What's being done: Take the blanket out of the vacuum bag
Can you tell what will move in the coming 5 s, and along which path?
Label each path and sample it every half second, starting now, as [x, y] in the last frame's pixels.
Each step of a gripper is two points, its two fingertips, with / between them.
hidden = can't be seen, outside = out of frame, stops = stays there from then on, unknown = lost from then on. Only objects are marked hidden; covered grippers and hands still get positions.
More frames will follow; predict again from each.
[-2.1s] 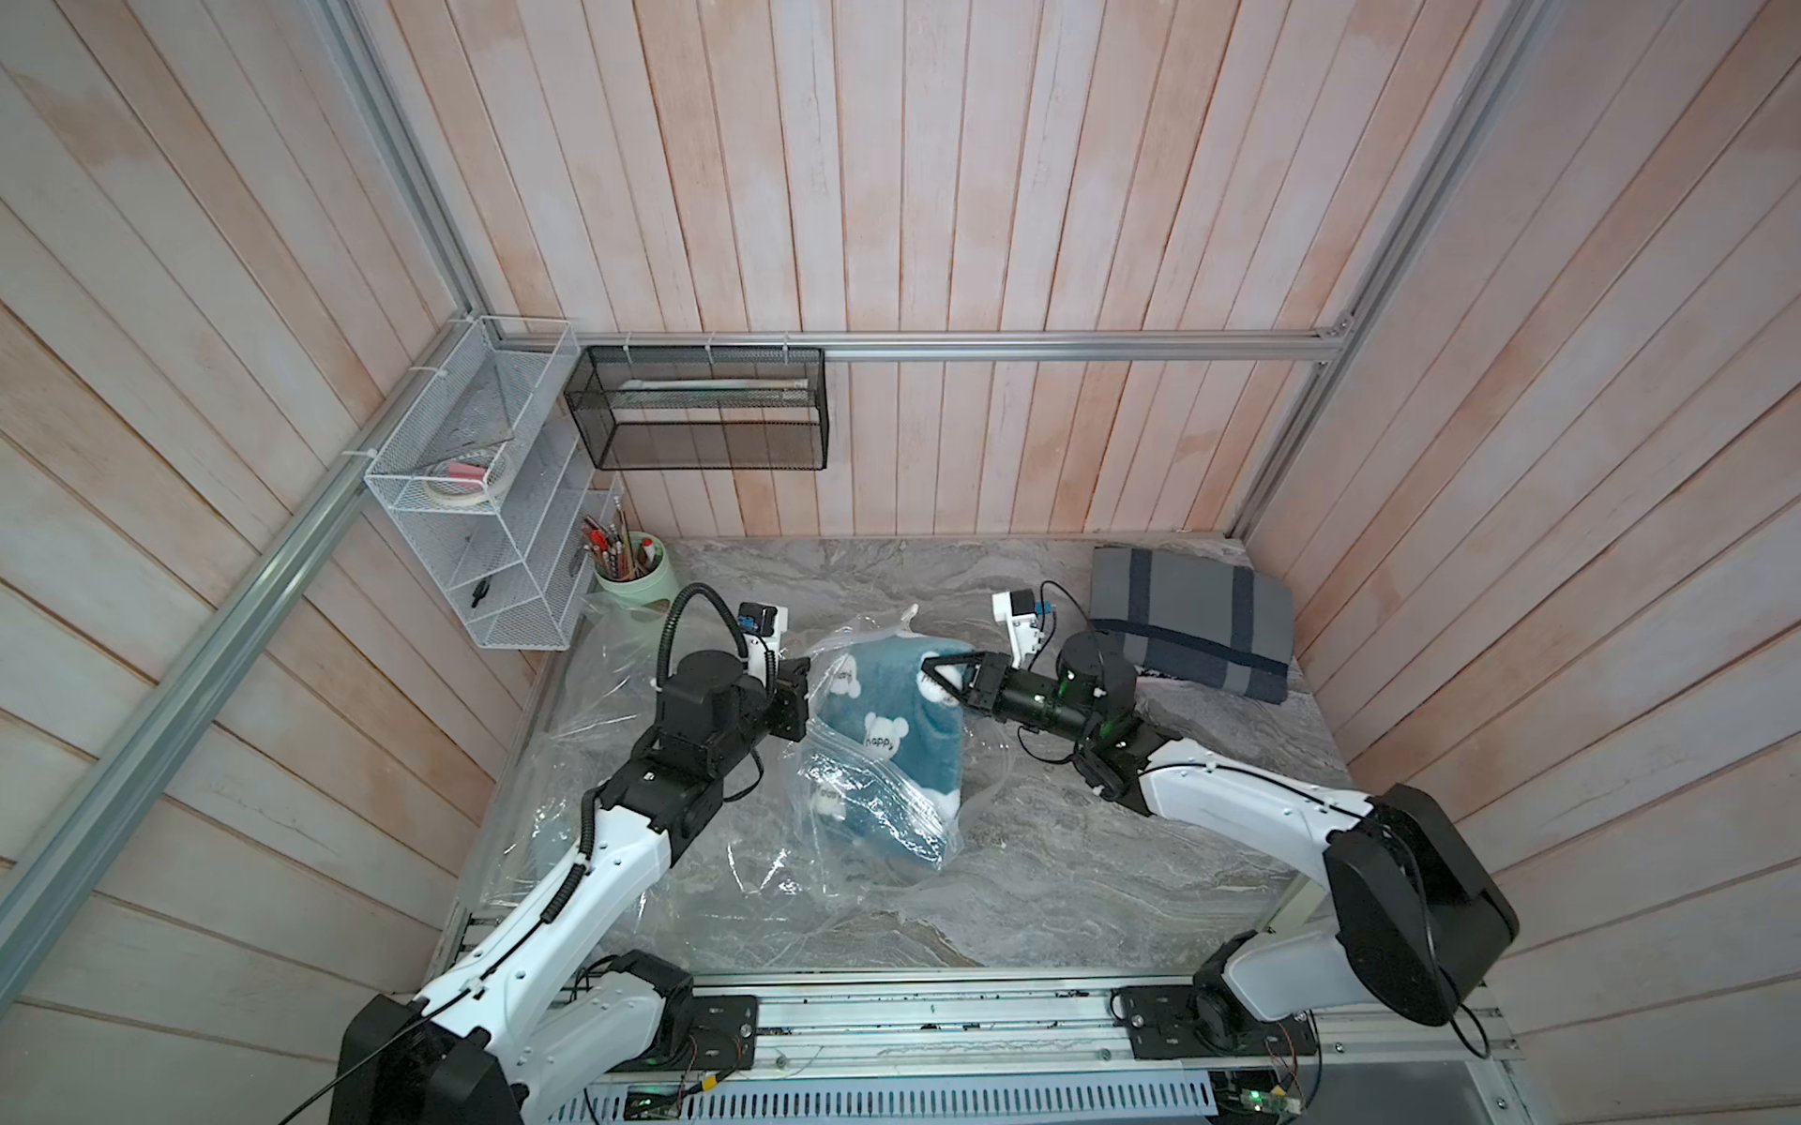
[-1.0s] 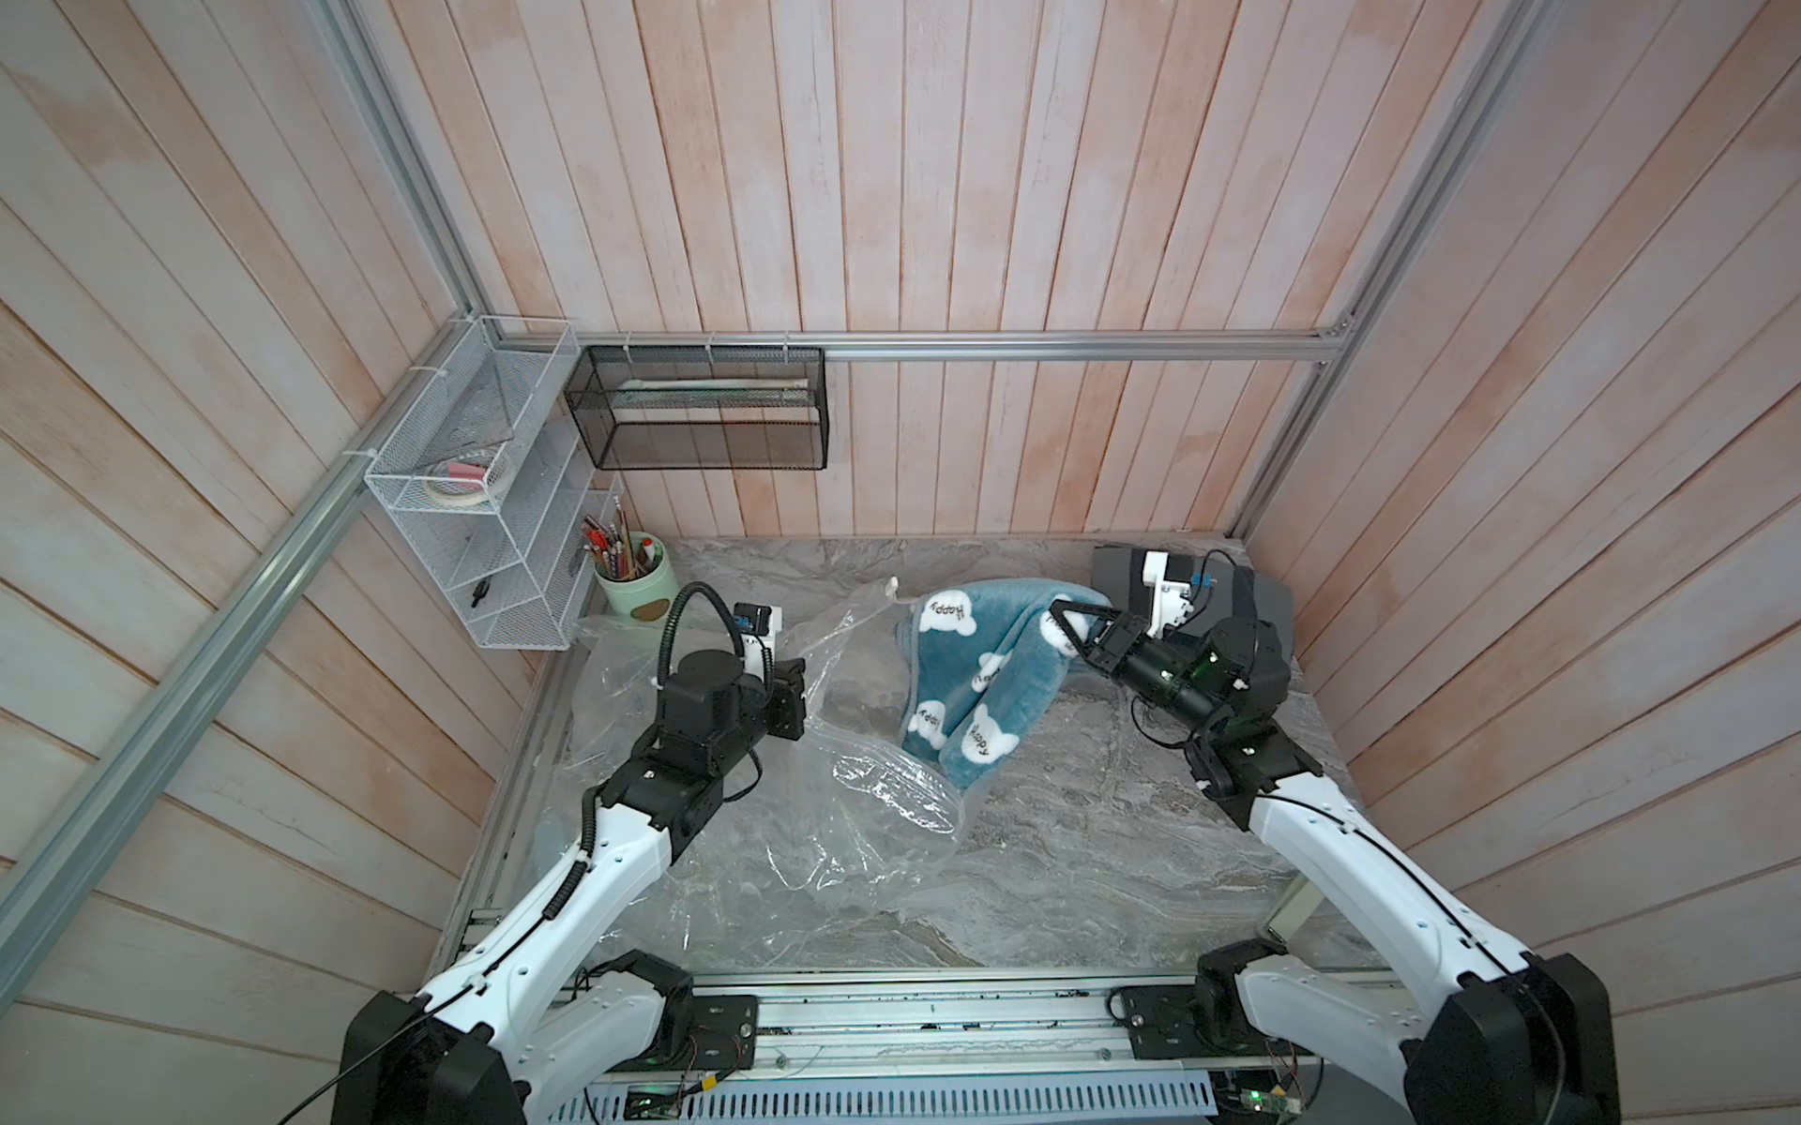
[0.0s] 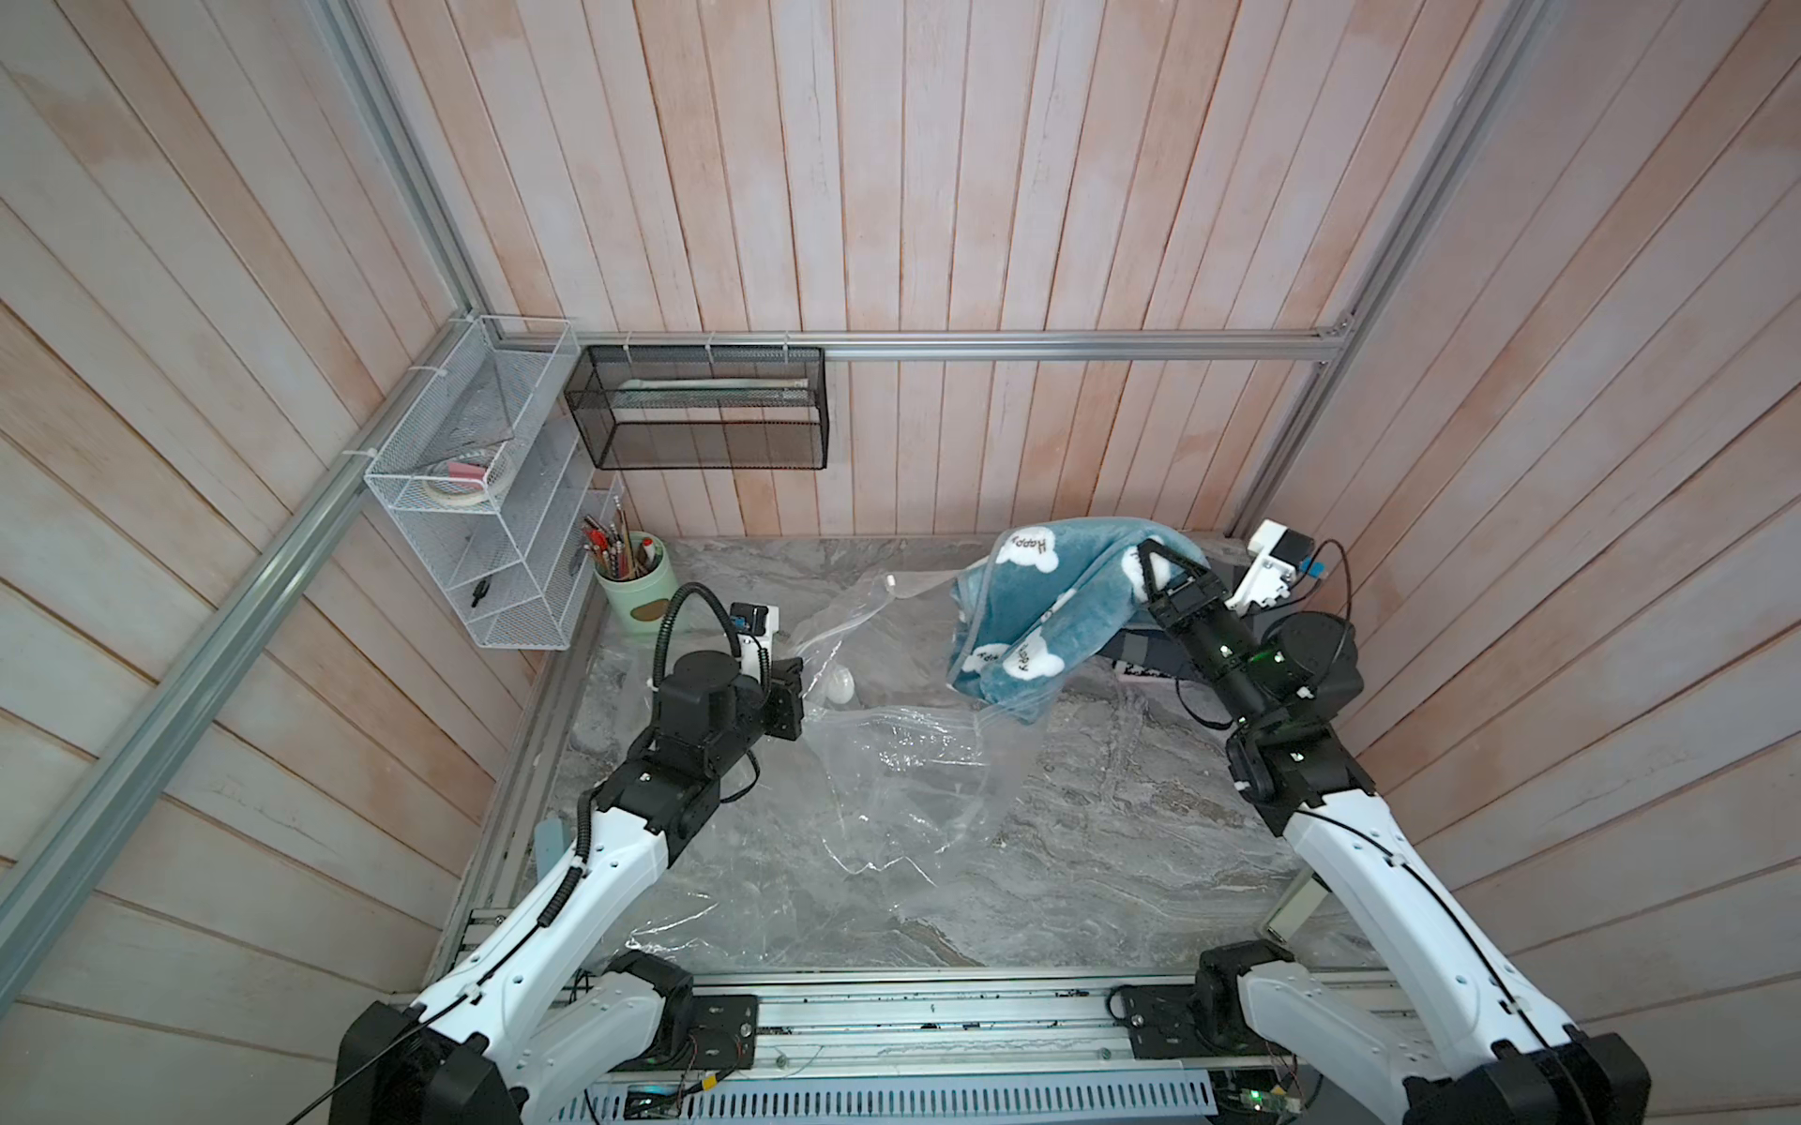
teal blanket with white bears: [1064, 605] [1069, 610] [1089, 622] [1124, 617] [1161, 629] [1157, 667] [1152, 722] [1153, 748] [1156, 753] [1161, 763] [1163, 766]
robot's left gripper: [799, 664]/[799, 664] [820, 660]/[820, 660] [877, 692]/[877, 692] [832, 693]/[832, 693] [804, 670]/[804, 670] [804, 670]/[804, 670] [813, 674]/[813, 674] [814, 668]/[814, 668] [821, 664]/[821, 664] stops
robot's right gripper: [1147, 543]/[1147, 543] [1153, 555]/[1154, 556] [1140, 554]/[1141, 555] [1166, 521]/[1167, 522] [1195, 580]/[1196, 581] [1197, 609]/[1198, 611] [1245, 745]/[1246, 747] [1244, 794]/[1246, 796] [1254, 786]/[1271, 811] [1256, 805]/[1279, 840] [1148, 716]/[1191, 747]

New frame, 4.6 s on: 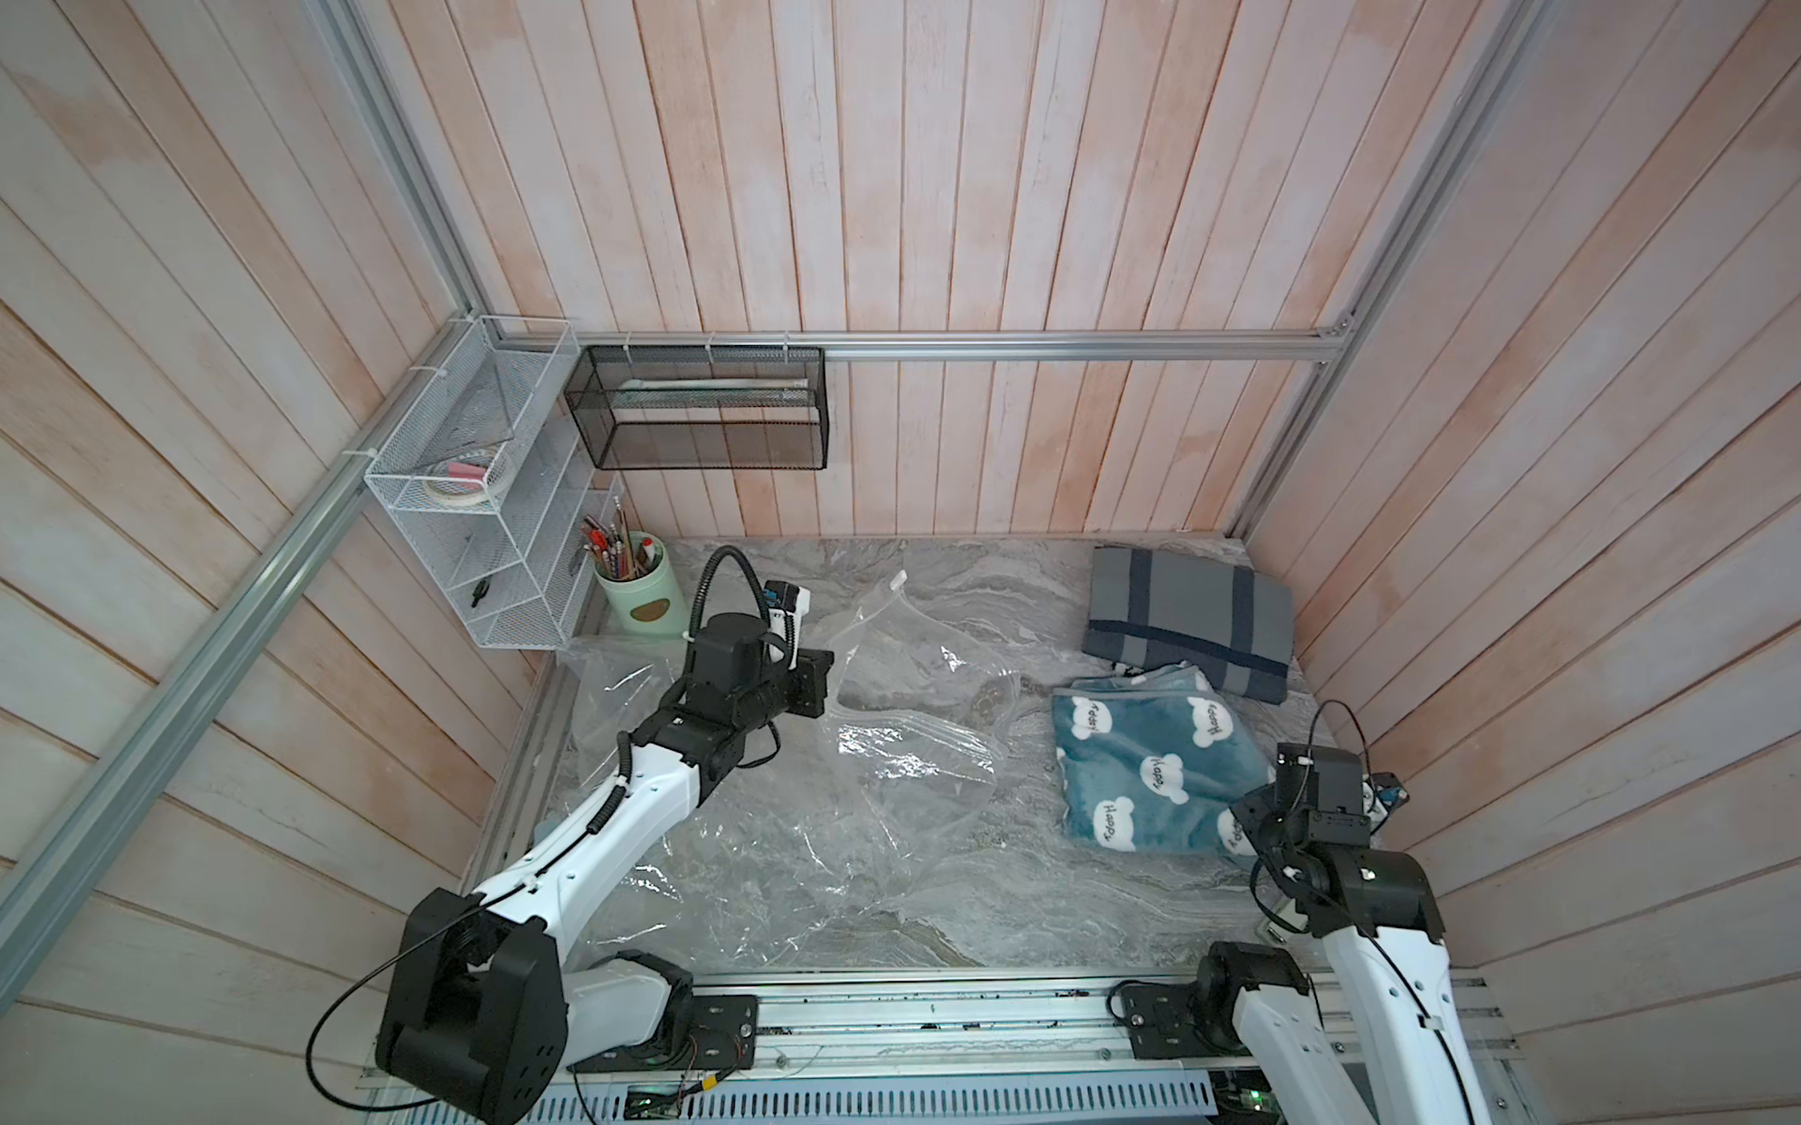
teal blanket with white bears: [1162, 765] [1164, 766] [1165, 768] [1163, 769] [1151, 761] [1140, 752] [1138, 725] [1196, 662] [1301, 658] [1347, 678] [1334, 660]
robot's right gripper: [1260, 803]/[1284, 841] [1095, 690]/[1145, 715] [1048, 733]/[1104, 746] [1047, 752]/[1101, 762] [1068, 742]/[1088, 748] [1052, 737]/[1054, 737] [1091, 659]/[1092, 661] [1218, 609]/[1219, 611] [1319, 604]/[1321, 607] [1407, 621]/[1409, 624] [1361, 591]/[1363, 594]

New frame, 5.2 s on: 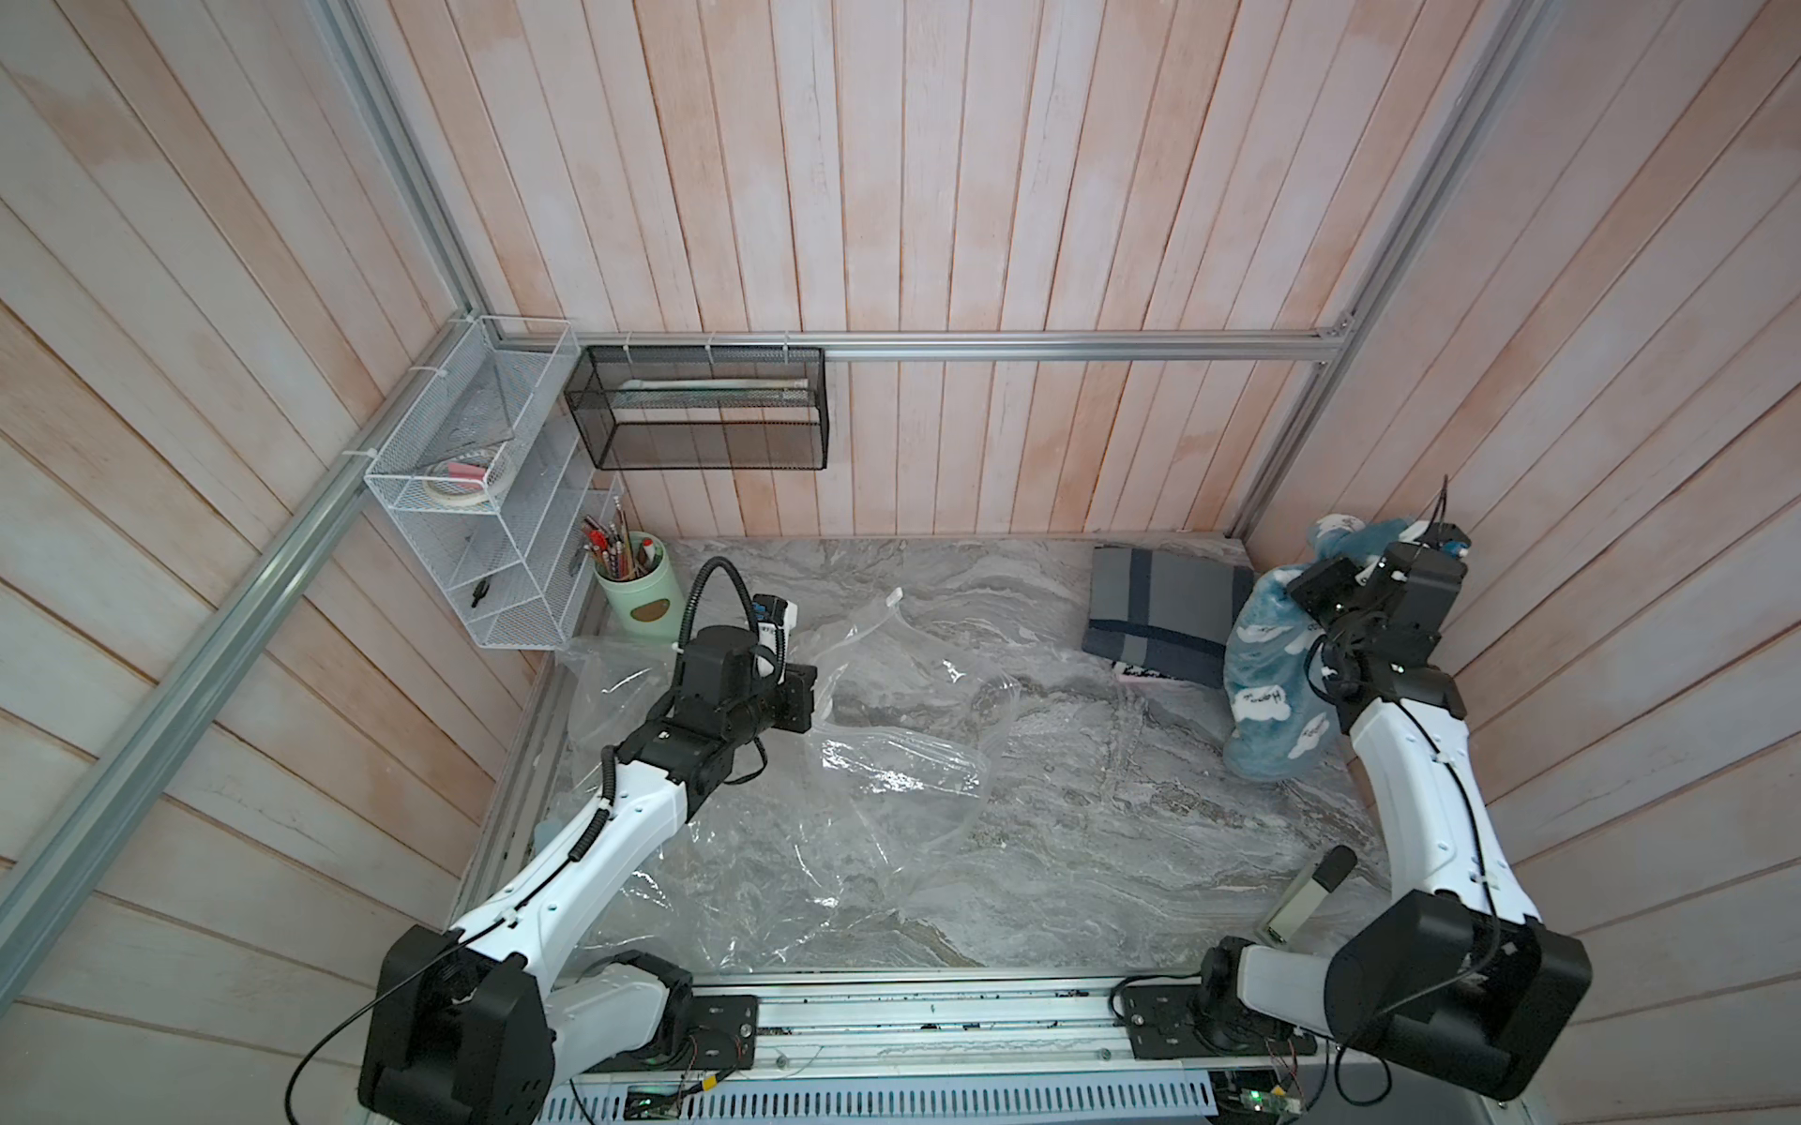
teal blanket with white bears: [1317, 641] [1264, 596] [1213, 607] [1192, 603] [1171, 601] [1157, 605] stops
robot's right gripper: [1326, 565]/[1329, 567] [1267, 508]/[1270, 510] [1148, 529]/[1151, 529] [1120, 514]/[1123, 515] [1074, 543]/[1099, 550] [1191, 537]/[1220, 555] [1170, 589]/[1194, 609] [1215, 579]/[1230, 590] [1215, 595]/[1215, 595] [1228, 580]/[1229, 580] [1215, 593]/[1232, 604]

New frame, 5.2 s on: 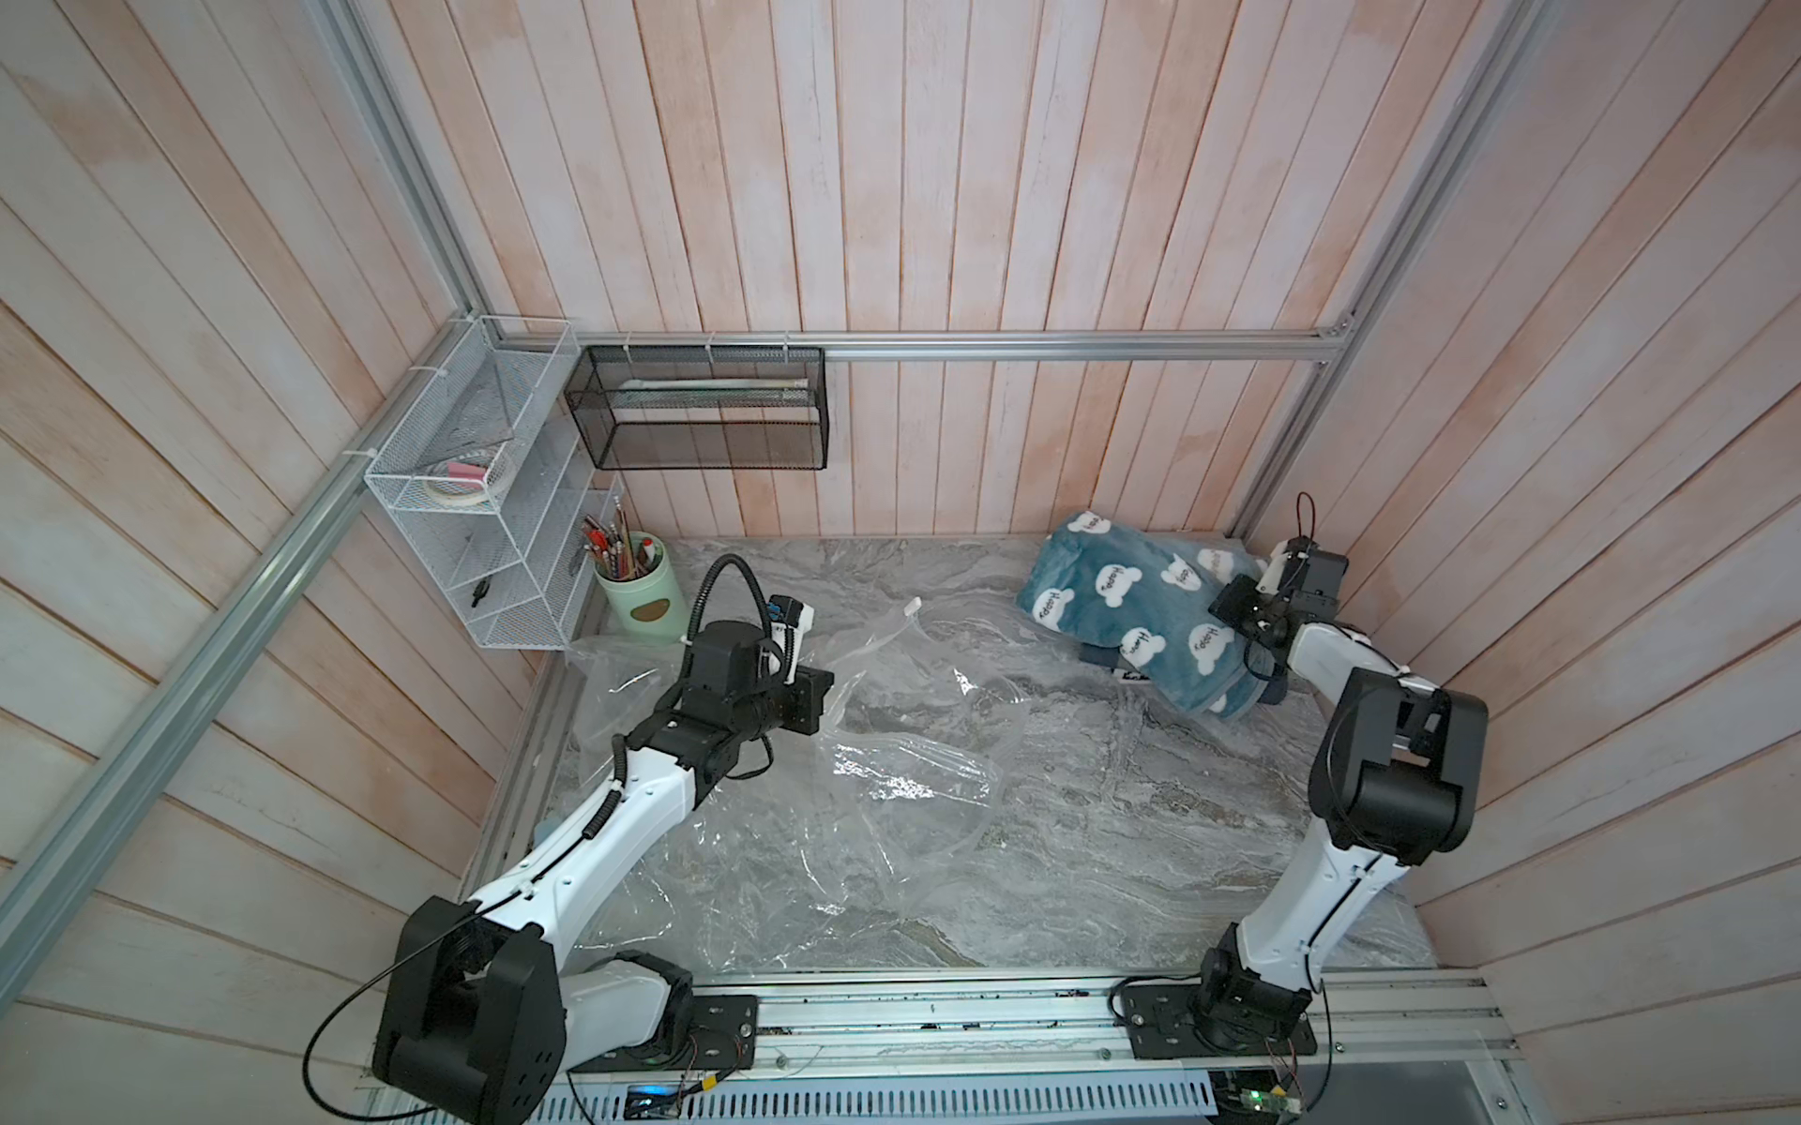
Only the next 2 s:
clear plastic vacuum bag: [791, 776] [804, 758] [828, 742] stops
robot's left gripper: [831, 679]/[831, 679] [860, 643]/[860, 643] [885, 599]/[925, 627] [779, 576]/[843, 600] [667, 677]/[731, 666]
robot's right gripper: [1223, 598]/[1224, 599] [1226, 585]/[1226, 586] [1246, 560]/[1246, 560] [1244, 570]/[1272, 589] [1288, 564]/[1340, 600]

